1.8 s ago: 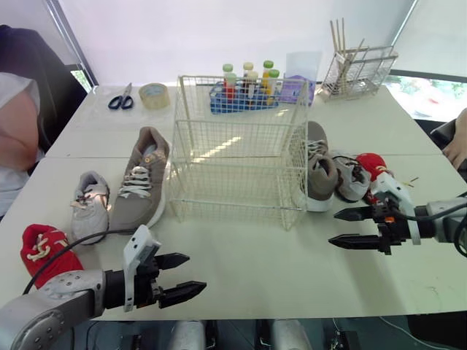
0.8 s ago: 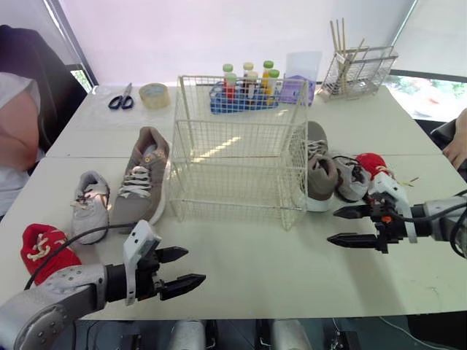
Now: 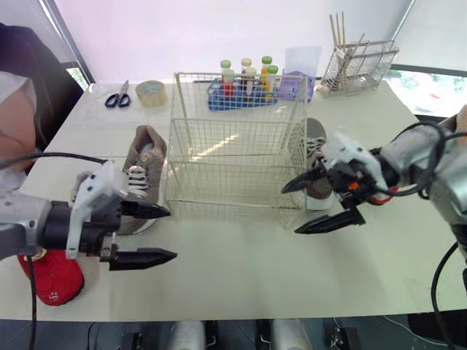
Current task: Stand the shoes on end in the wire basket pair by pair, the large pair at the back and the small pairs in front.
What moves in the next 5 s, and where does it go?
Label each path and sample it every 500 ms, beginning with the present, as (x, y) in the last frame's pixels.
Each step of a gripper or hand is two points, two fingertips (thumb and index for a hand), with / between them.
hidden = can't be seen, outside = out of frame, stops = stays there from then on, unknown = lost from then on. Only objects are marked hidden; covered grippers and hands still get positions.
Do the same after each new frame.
white wire basket: (238, 149) (230, 145) (225, 142) stops
large grey sneaker: (313, 166) (310, 164) (308, 163) (308, 163) (308, 163) (308, 163) (308, 163) (320, 135) (340, 87) (342, 58) (277, 108)
small white shoe: (344, 174) (343, 173) (341, 173) (341, 173) (341, 173) (341, 173) (341, 173) (340, 171) (337, 169) stops
left gripper: (171, 213)/(177, 254) (175, 214)/(185, 253) (179, 213)/(191, 250) (181, 210)/(193, 245) (182, 208)/(194, 242) (190, 206)/(200, 237) (195, 205)/(205, 234) (196, 204)/(206, 233) (196, 201)/(206, 229) (183, 188)/(193, 214) (114, 138)/(123, 149)
right gripper: (281, 192)/(294, 231) (269, 194)/(272, 215) (260, 195)/(258, 204) (263, 186)/(261, 200) (281, 154)/(276, 182) (322, 169)/(301, 181) (340, 176)/(310, 179) (344, 145)/(319, 152) (369, 97)/(349, 109) (381, 61)/(368, 78) (344, 74)/(338, 94)
human hand: outside outside (439, 148)/(449, 161) (447, 147)/(458, 158) outside outside (449, 114)/(441, 127) outside outside outside outside

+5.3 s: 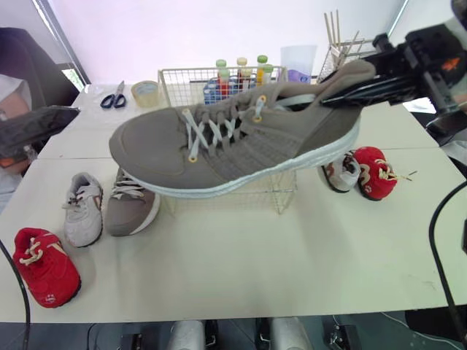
large grey sneaker: (237, 139) (234, 179) (239, 189) (230, 136) (216, 68) (241, 66) (245, 65) (266, 14) (267, 15) (262, 32) (239, 60)
small white shoe: (85, 209) (85, 209) (85, 209) (85, 209) (85, 209) (85, 209) (85, 209) (77, 214) stops
left gripper: (73, 109)/(80, 111) (151, 164)/(157, 180) (173, 190)/(187, 210) (181, 157)/(193, 169) (188, 111)/(196, 113) (210, 115)/(218, 117) (217, 116)/(226, 118) (178, 112)/(195, 130) (155, 121)/(176, 146) (140, 133)/(163, 161) (139, 142)/(161, 169)
right gripper: (321, 82)/(320, 104) (306, 121)/(309, 139) (306, 131)/(311, 149) (305, 98)/(304, 109) (302, 56)/(295, 58) (284, 47)/(277, 44) (272, 44)/(265, 41) outside outside (270, 13)/(264, 23) (248, 56)/(240, 70)
human hand: outside outside outside outside outside (442, 112)/(445, 127) (443, 112)/(446, 127) outside outside (431, 109)/(433, 121) (430, 109)/(435, 122)

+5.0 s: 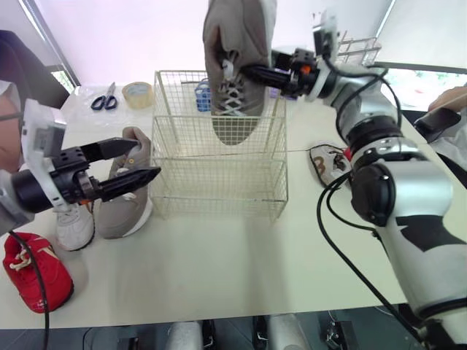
white wire basket: (220, 143) (220, 143) (220, 143) (226, 143) (231, 144) stops
large grey sneaker: (239, 60) (237, 73) (235, 87) (245, 90) (250, 90) (252, 90) (257, 90) stops
large grey sneaker: (136, 183) (136, 183) (136, 183) (136, 183) (136, 183) (132, 134) (126, 51) (168, 18) (191, 18) (194, 38) (201, 62)
small white shoe: (330, 167) (330, 167) (330, 167) hidden (341, 171) stops
small white shoe: (75, 216) (75, 216) (75, 216) (80, 211) (84, 207) hidden hidden (81, 198) (85, 198) stops
left gripper: (139, 142)/(161, 169) (131, 135)/(155, 159) (123, 128)/(148, 149) (102, 134)/(128, 147) (116, 148)/(131, 155) (124, 108)/(133, 113) (109, 31)/(120, 35) (150, 0)/(161, 0) (158, 0)/(168, 0) (153, 8)/(163, 8) (171, 45)/(180, 45)
right gripper: (248, 56)/(240, 70) (286, 31)/(271, 43) (324, 5)/(301, 17) (281, 98)/(288, 138) (259, 165)/(280, 215) (278, 140)/(287, 186) (306, 98)/(299, 139) (327, 91)/(312, 126) (337, 94)/(321, 127) (338, 96)/(322, 128) (329, 96)/(313, 127)

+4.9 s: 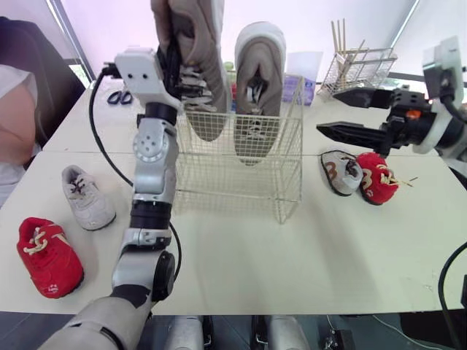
large grey sneaker: (198, 57) (210, 80) (209, 87) (212, 87) (200, 91) (199, 90) stops
small white shoe: (341, 171) (341, 171) (341, 171) (341, 171) (335, 170) (333, 166) (331, 161) (329, 157) (304, 152) (275, 172) (258, 192)
small white shoe: (88, 198) (88, 198) (88, 198) (88, 198) (84, 204) (84, 204) (84, 204) (84, 204) (81, 206) stops
left gripper: (166, 38)/(176, 38) (188, 76)/(198, 75) (150, 93)/(185, 104) (169, 151)/(193, 173) (225, 205)/(247, 231) (221, 206)/(242, 233) (216, 208)/(237, 235) (211, 209)/(232, 236) (179, 156)/(192, 173) (183, 149)/(186, 162) (208, 191)/(222, 216)
right gripper: (332, 96)/(316, 127) (317, 98)/(304, 128) (321, 96)/(307, 120) (366, 117)/(358, 117) (370, 166)/(356, 174) (359, 161)/(343, 168) (349, 156)/(331, 162) (338, 151)/(318, 157) (321, 130)/(305, 163) (302, 131)/(304, 181) (286, 145)/(296, 193)
human hand: outside outside outside outside (434, 117)/(441, 127) (440, 114)/(442, 126) (445, 111)/(442, 126) (450, 108)/(443, 125) outside outside outside

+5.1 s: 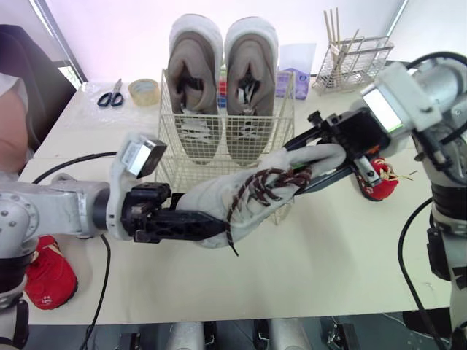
small white shoe: (255, 194) (242, 174) (234, 107) (259, 81) (294, 65) (282, 94) (259, 135) (254, 144) stops
left gripper: (212, 198)/(228, 227) (206, 184)/(219, 198) (211, 144)/(222, 150) (202, 142)/(214, 150) (189, 149)/(203, 162) (184, 157)/(197, 172) (180, 165)/(193, 182) (119, 165)/(130, 176) (44, 162)/(53, 167) (47, 178)/(54, 183) (61, 183)/(68, 189)
right gripper: (282, 147)/(293, 194) (281, 120)/(298, 173) (274, 98)/(272, 114) (288, 68)/(285, 82) (308, 36)/(309, 57) (288, 60)/(287, 87) (258, 98)/(254, 131) (243, 136)/(248, 176) (231, 173)/(249, 222) (228, 192)/(248, 244) (230, 188)/(245, 238)

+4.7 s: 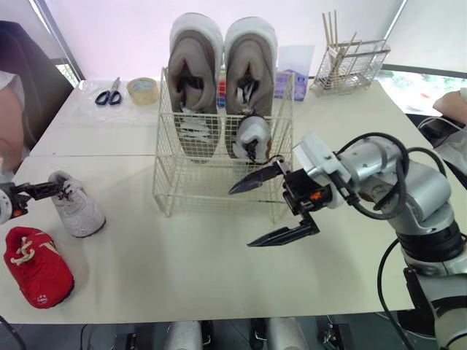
large grey sneaker: (250, 90) (250, 90) (250, 90) (252, 91) (253, 91) (255, 91) (258, 92) stops
large grey sneaker: (197, 88) (197, 88) (197, 88) (200, 88) (202, 88) (205, 89) (207, 89) stops
small white shoe: (77, 205) (77, 205) (78, 199) (120, 152) (162, 105) (186, 98) (197, 117) (208, 136) (208, 139) (211, 142) (211, 142)
left gripper: (58, 183)/(64, 189) (63, 184)/(70, 190) (71, 190)/(76, 195) (108, 142)/(116, 147) (145, 94)/(156, 100) (167, 87)/(179, 94) (178, 108)/(191, 116) (189, 128)/(202, 137) (173, 131)/(204, 145) (170, 140)/(201, 153) (142, 131)/(176, 145)
right gripper: (228, 193)/(247, 245) (231, 185)/(244, 234) (226, 178)/(236, 224) (250, 152)/(258, 193) (274, 127)/(280, 163) (287, 123)/(290, 156) (293, 135)/(292, 164) (298, 146)/(293, 173) (293, 147)/(288, 174) (292, 148)/(287, 173) (310, 135)/(303, 155)
human hand: (433, 106)/(445, 116) (431, 106)/(444, 117) (432, 109)/(444, 119) outside outside outside outside (437, 114)/(449, 124) stops

